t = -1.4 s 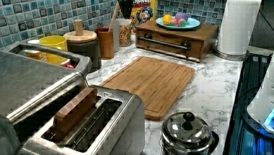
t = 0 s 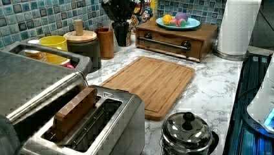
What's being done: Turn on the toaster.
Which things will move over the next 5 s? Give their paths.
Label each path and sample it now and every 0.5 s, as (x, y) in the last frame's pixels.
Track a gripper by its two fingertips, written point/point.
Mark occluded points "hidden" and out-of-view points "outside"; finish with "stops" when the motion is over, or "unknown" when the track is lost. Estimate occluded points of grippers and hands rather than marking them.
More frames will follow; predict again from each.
brown wooden toast slice: (76, 113) (76, 113) (76, 113) (76, 113) (76, 113) (76, 117) (77, 119) (75, 124) stops
black robot gripper: (122, 46)/(123, 44) (120, 59)/(121, 58) (124, 78)/(125, 76) (129, 76)/(130, 74) (125, 84)/(126, 82) (125, 96)/(126, 94) (125, 101)/(126, 99) (123, 109)/(124, 107) stops

